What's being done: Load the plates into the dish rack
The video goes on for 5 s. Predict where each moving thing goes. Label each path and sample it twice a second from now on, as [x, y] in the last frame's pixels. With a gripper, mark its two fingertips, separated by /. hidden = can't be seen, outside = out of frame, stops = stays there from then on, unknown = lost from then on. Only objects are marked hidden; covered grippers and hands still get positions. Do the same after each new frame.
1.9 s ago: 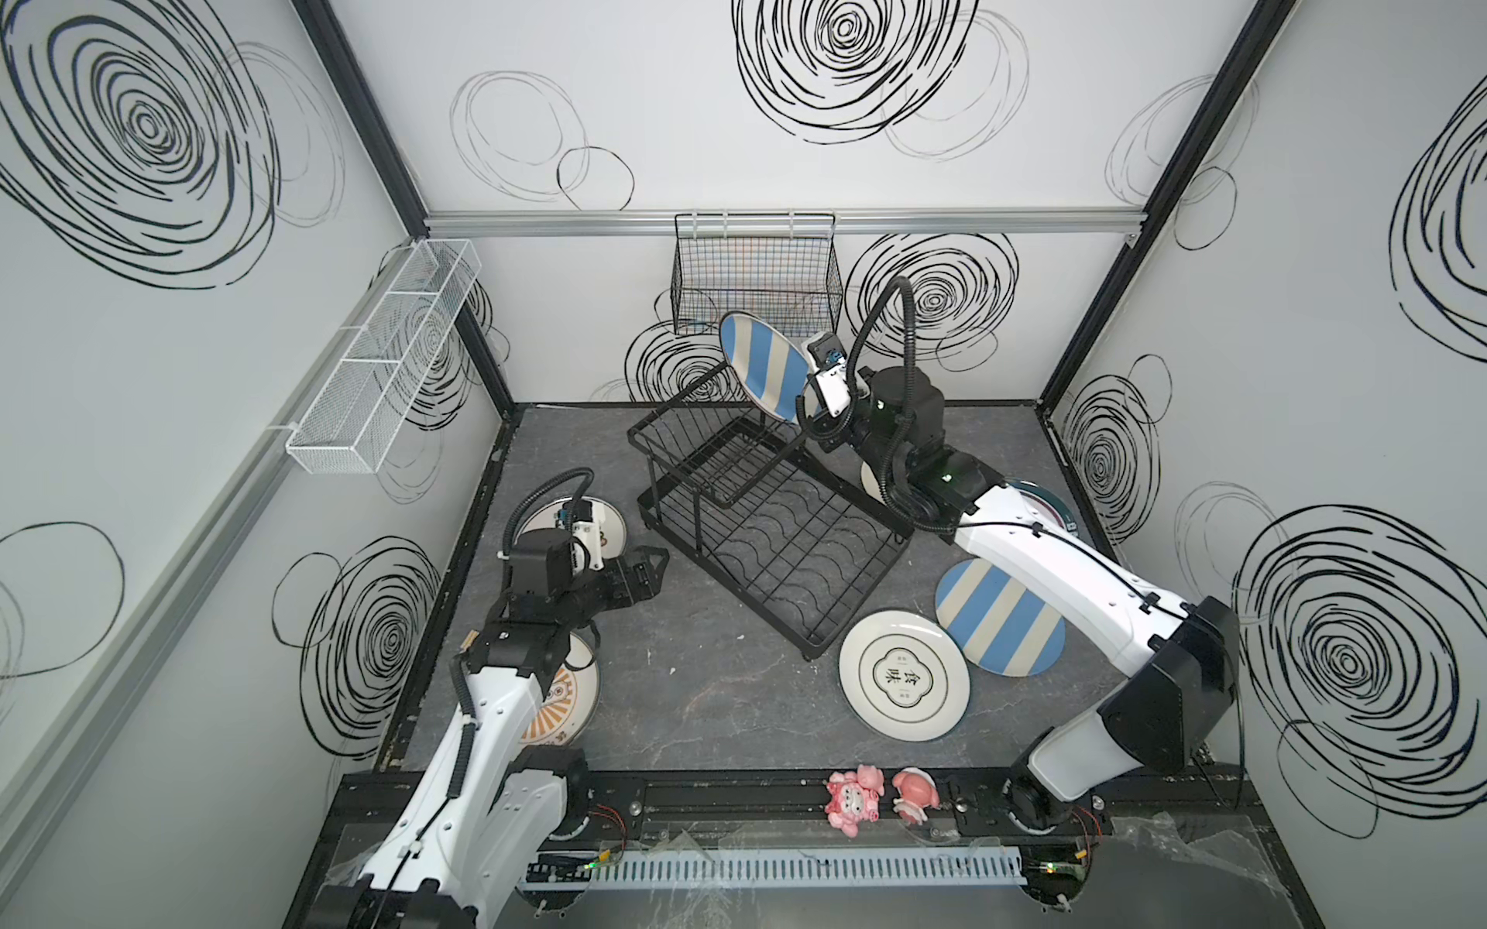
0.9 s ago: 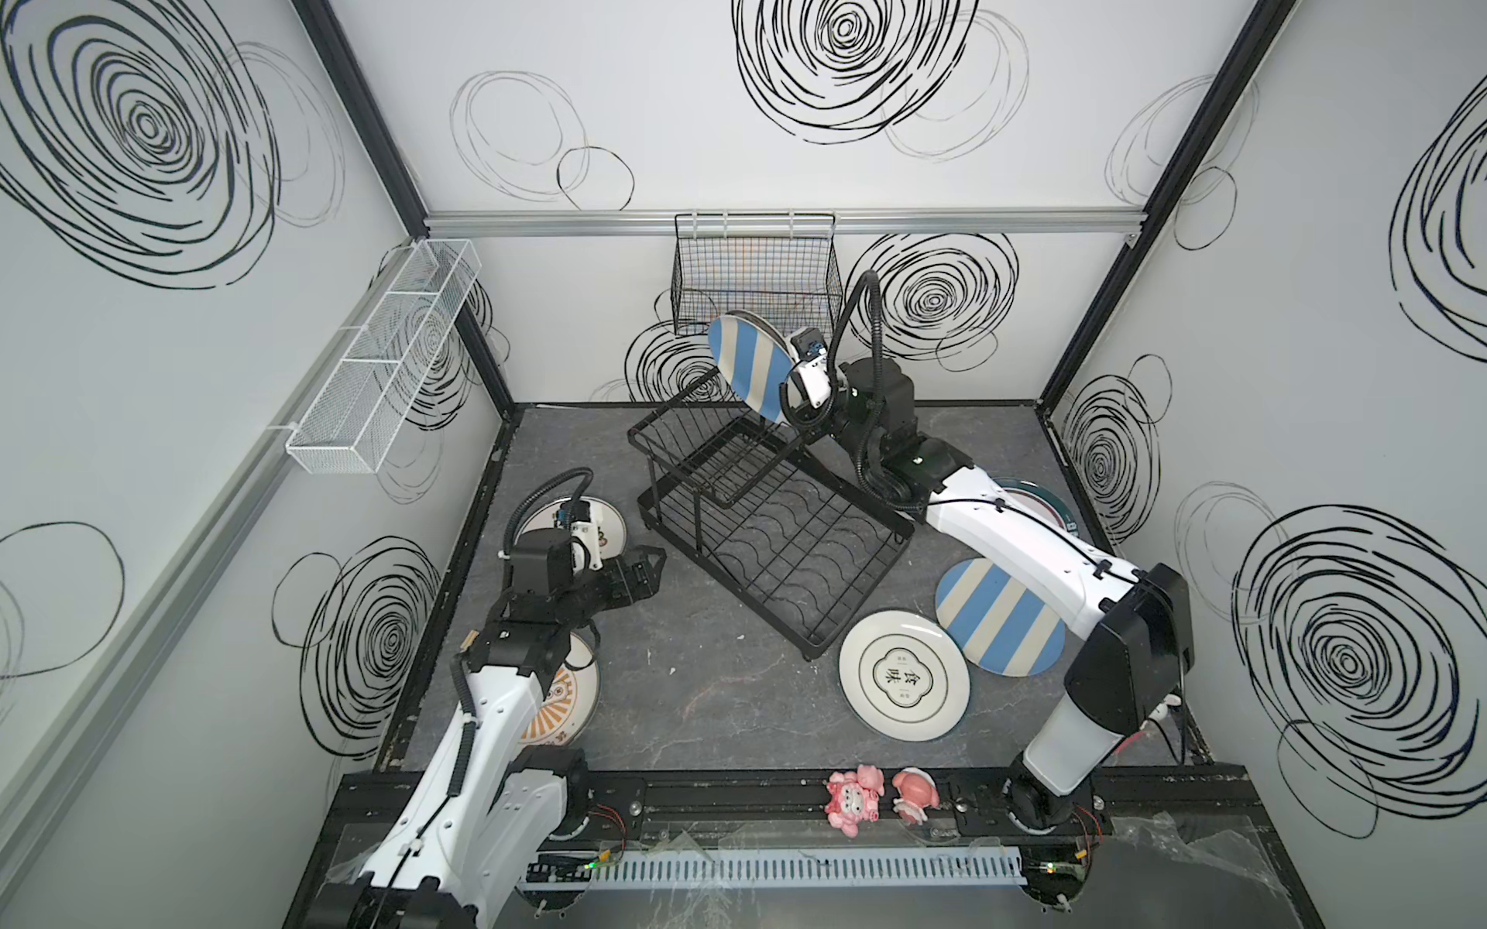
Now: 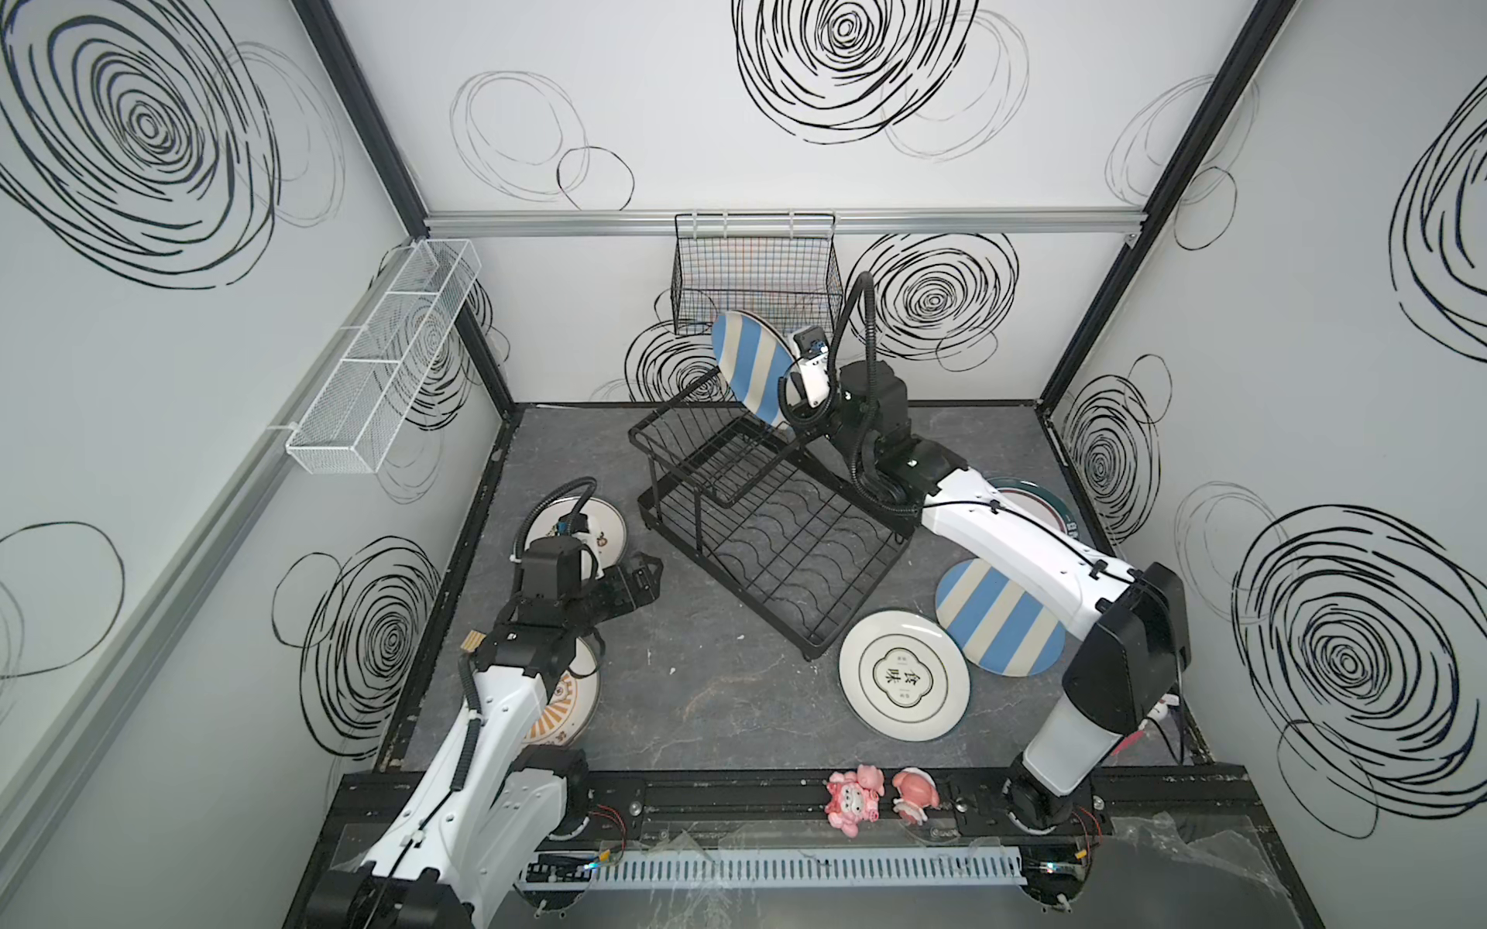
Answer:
robot's left gripper: [616, 583]/[662, 566] [616, 583]/[662, 566] [616, 583]/[662, 566] [616, 583]/[662, 566] [616, 583]/[662, 566] [610, 598]/[656, 575] [594, 613]/[643, 585] [602, 638]/[651, 608] [594, 653]/[646, 622] [576, 649]/[630, 622] [592, 674]/[645, 646]
robot's right gripper: [795, 371]/[796, 371] [804, 360]/[805, 359] [799, 359]/[800, 358] [790, 366]/[791, 365] [785, 376]/[786, 375] [772, 374]/[790, 363] [769, 383]/[808, 362] [786, 509]/[818, 483] [783, 579]/[809, 551] [797, 590]/[821, 561] [798, 597]/[823, 570]

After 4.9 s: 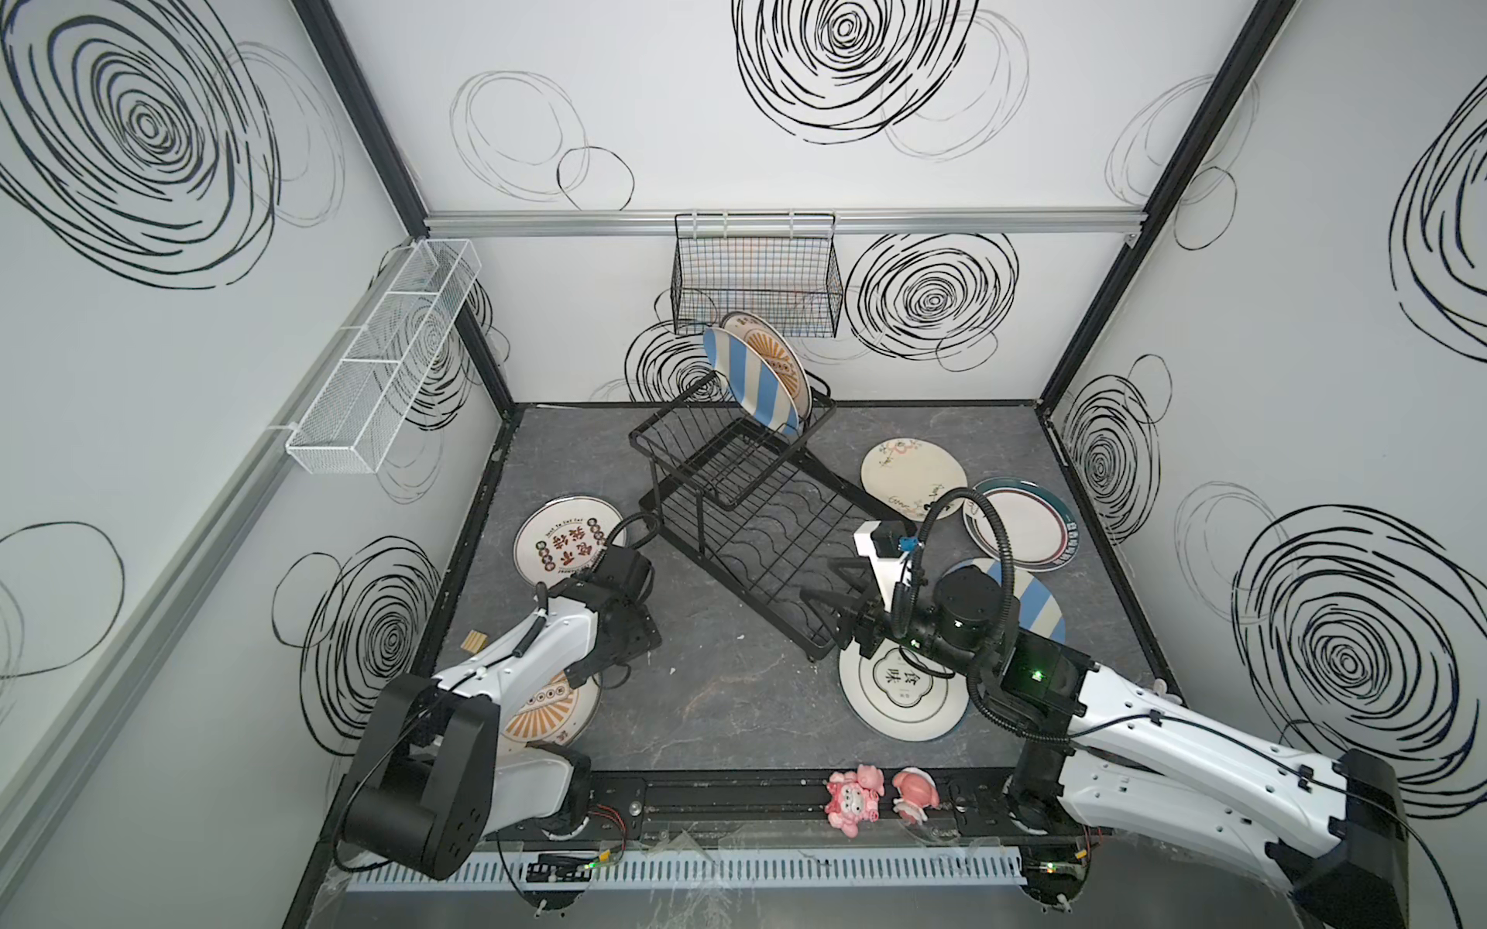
white plate with orange sunburst: [532, 690] [579, 680] [639, 657] [639, 657] [638, 657] [637, 660] [646, 667] [655, 668] [675, 660] [725, 627] [763, 598]
robot's left gripper: [591, 672]/[644, 645] [630, 661]/[682, 638] [674, 635]/[724, 613] [586, 607]/[634, 578] [578, 607]/[620, 575] [590, 610]/[632, 579] [599, 618]/[639, 587] [602, 609]/[641, 579] [599, 567]/[641, 542] [600, 551]/[646, 533] [606, 552]/[651, 535]
robot's right gripper: [799, 596]/[823, 568] [789, 604]/[814, 577] [773, 619]/[798, 596] [714, 667]/[740, 661] [677, 661]/[706, 654] [678, 654]/[707, 646] [683, 647]/[699, 644] [696, 642]/[698, 642] [718, 632]/[720, 632] [768, 607]/[770, 606] [808, 573]/[810, 572]

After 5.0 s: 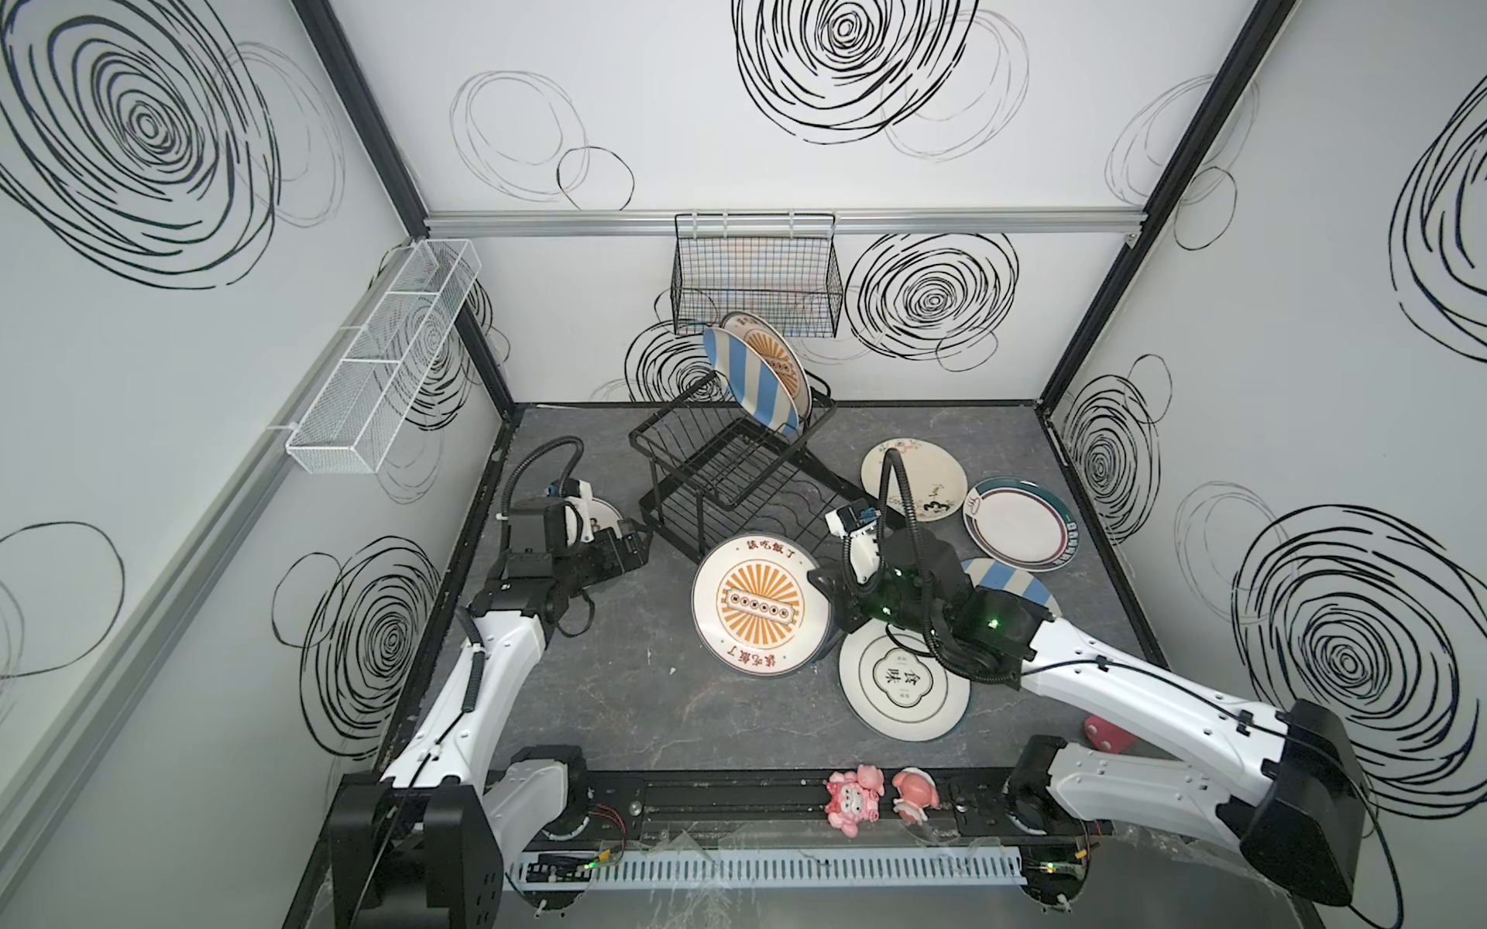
white plate with orange sunburst: [762, 604] [783, 516] [755, 404] [760, 372] [758, 363] [757, 358] [757, 373] [757, 374] [748, 379] stops
robot's right gripper: [807, 576]/[809, 575] [835, 494]/[837, 493] [808, 383]/[811, 382] [802, 357]/[805, 355] [797, 351]/[800, 350] [801, 345]/[804, 343] [798, 361]/[800, 359] [796, 359]/[799, 358] [789, 366]/[791, 364] stops

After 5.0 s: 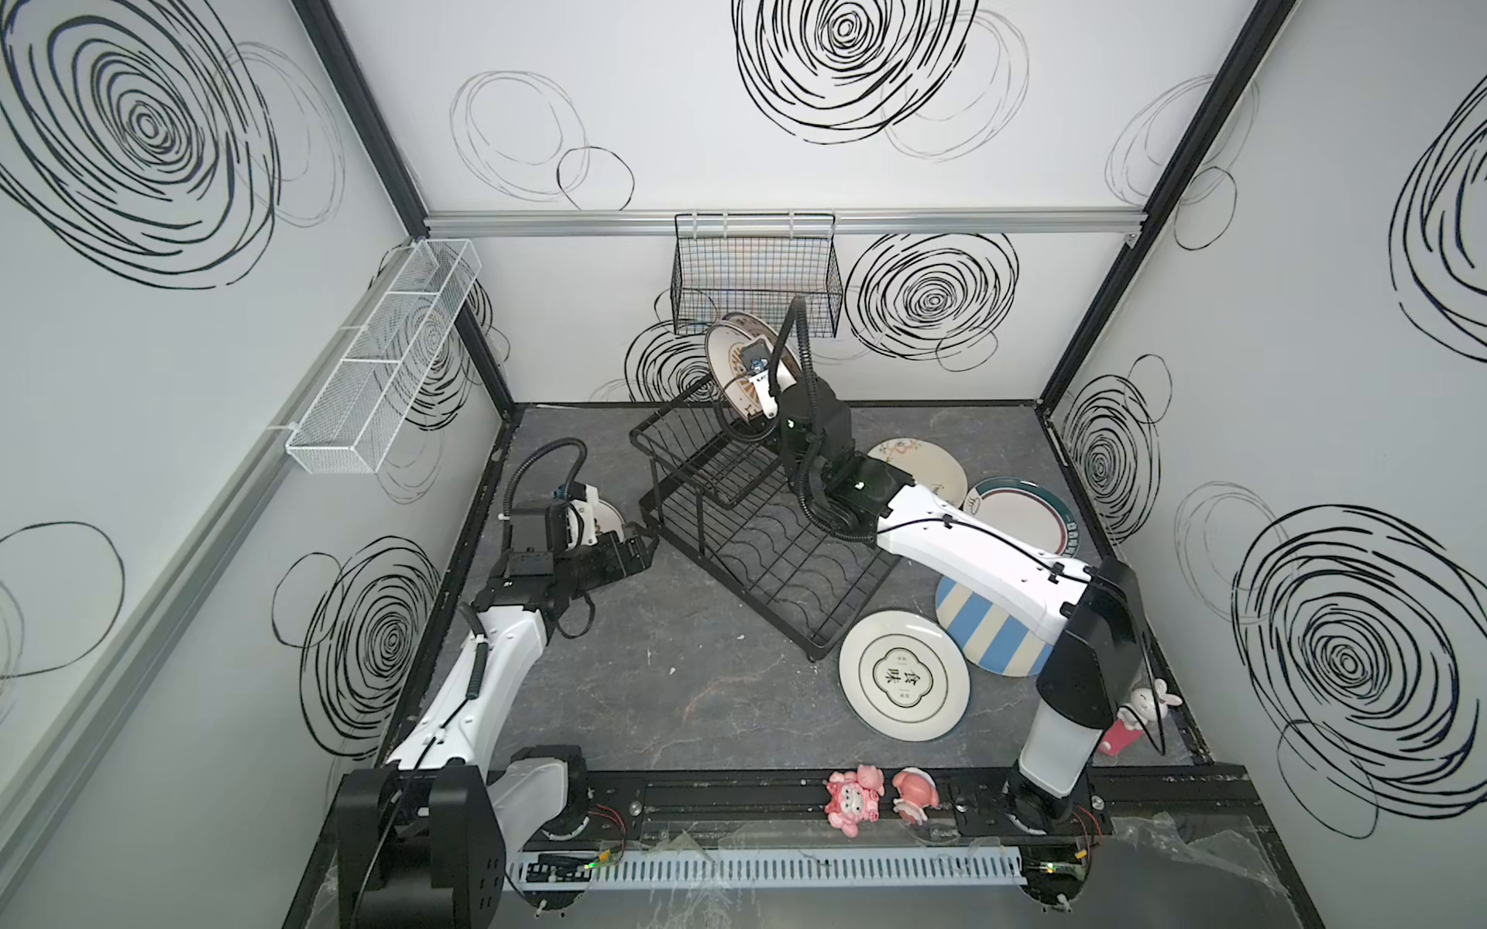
white plate with red characters: [569, 541] [569, 541] [569, 541] [569, 541] [569, 541] [569, 541] [569, 541] [569, 541] [569, 541] [572, 546] [605, 569]
robot's left gripper: [615, 557]/[658, 541] [615, 557]/[657, 540] [614, 557]/[657, 540] [614, 557]/[657, 540] [614, 557]/[657, 540] [603, 560]/[648, 541] [595, 560]/[646, 544] [601, 563]/[650, 544] [599, 564]/[646, 543] [606, 569]/[650, 546] [626, 592]/[666, 565]
robot's right gripper: [780, 368]/[782, 367] [782, 365]/[784, 364] [776, 367]/[778, 366] [772, 367]/[777, 365] [763, 371]/[785, 360] [754, 365]/[800, 341] [811, 498]/[853, 469] [812, 601]/[846, 567] [815, 619]/[846, 585] stops

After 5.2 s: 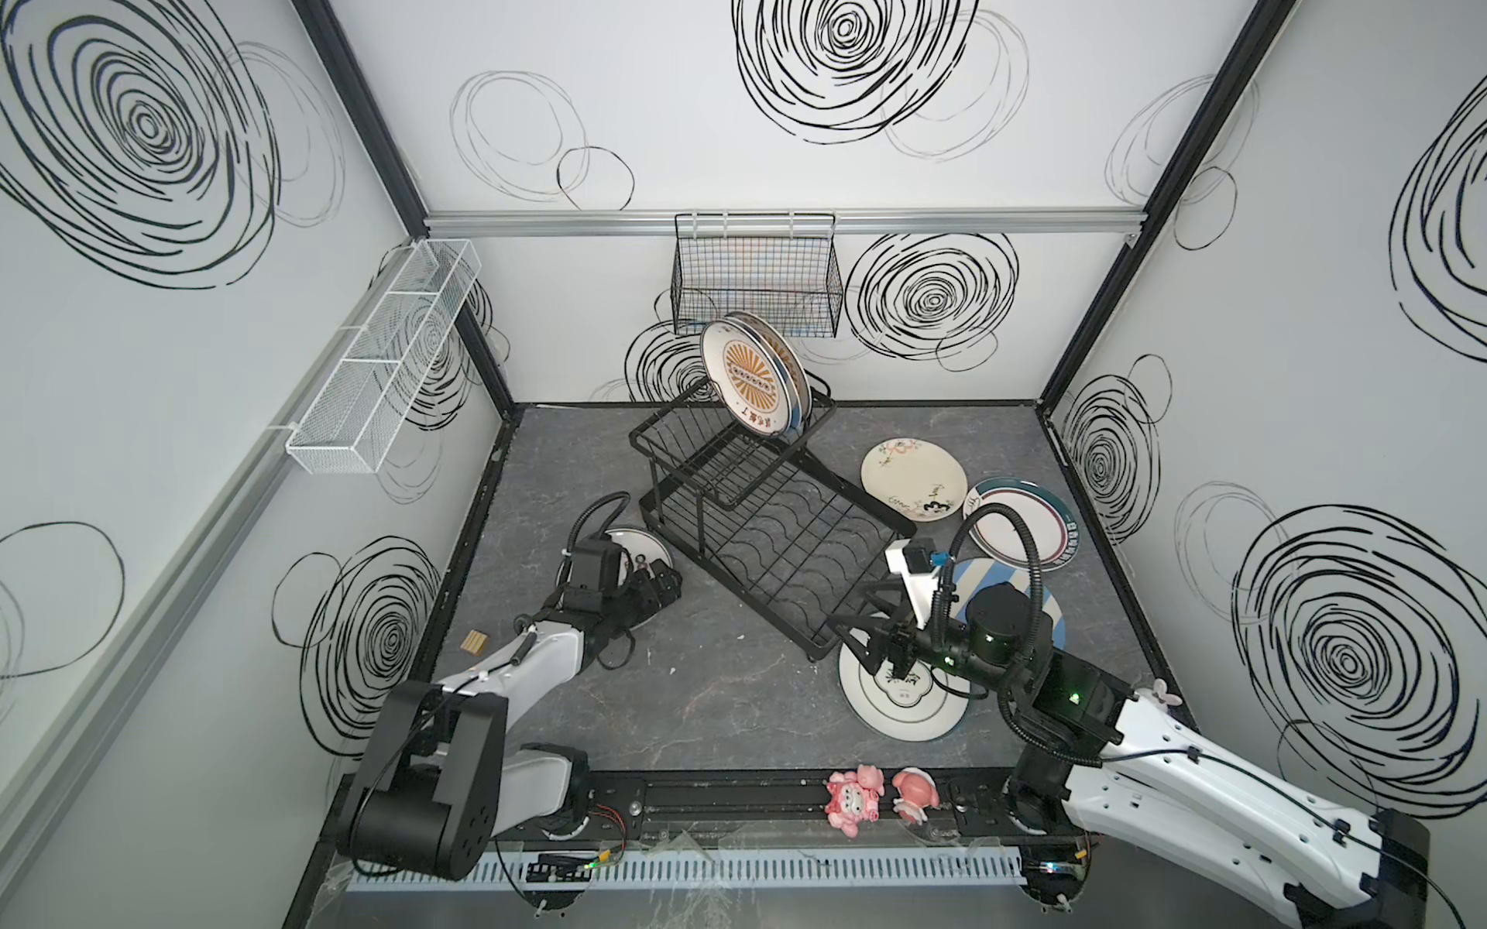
white plate with red characters: [618, 578] [653, 624] [659, 637] [660, 641] [662, 641] [664, 643] [672, 645] [704, 625] [754, 560] [766, 422] [752, 387]
robot's left gripper: [642, 607]/[682, 581] [689, 656]/[729, 632] [660, 592]/[705, 570] [599, 604]/[644, 578] [612, 607]/[653, 581] [617, 608]/[655, 582] [619, 600]/[657, 575] [611, 537]/[654, 522] [605, 546]/[649, 531] stops
robot's right gripper: [826, 622]/[852, 592] [811, 642]/[835, 620] [758, 699]/[783, 689] [717, 683]/[749, 683] [700, 649]/[732, 653] [699, 649]/[717, 650] [714, 644]/[716, 645] [743, 621]/[745, 621] [814, 559]/[817, 558] [818, 422]/[820, 421] [795, 384]/[798, 383]

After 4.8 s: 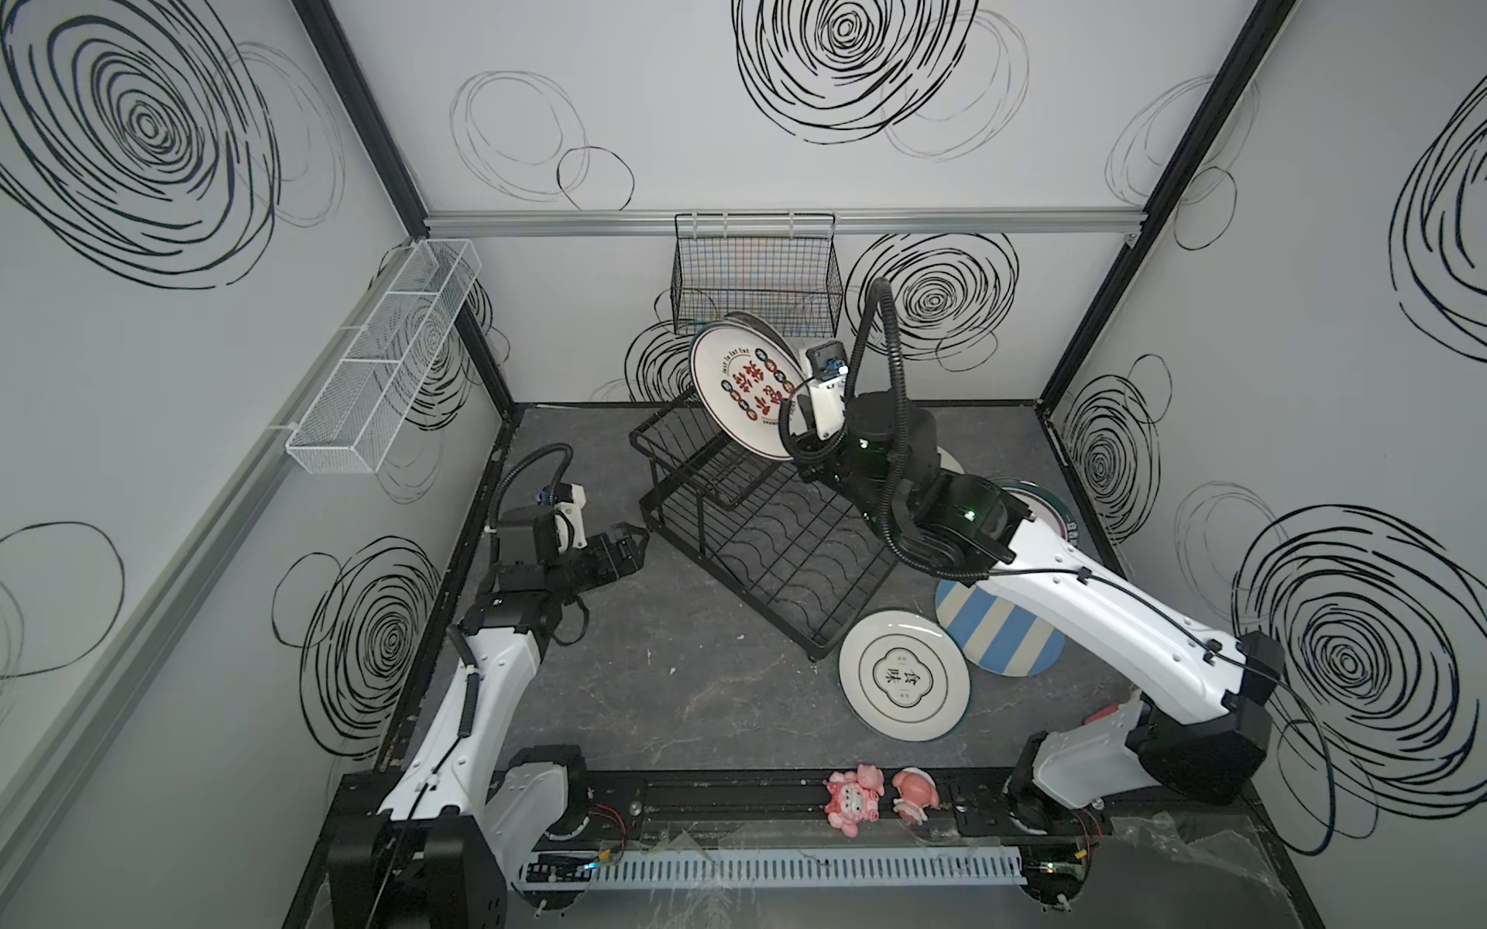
robot's right gripper: [797, 397]/[800, 396] [783, 380]/[786, 379] [792, 375]/[794, 374] [785, 383]/[788, 382] [783, 385]/[786, 384] [774, 397]/[777, 395] stops

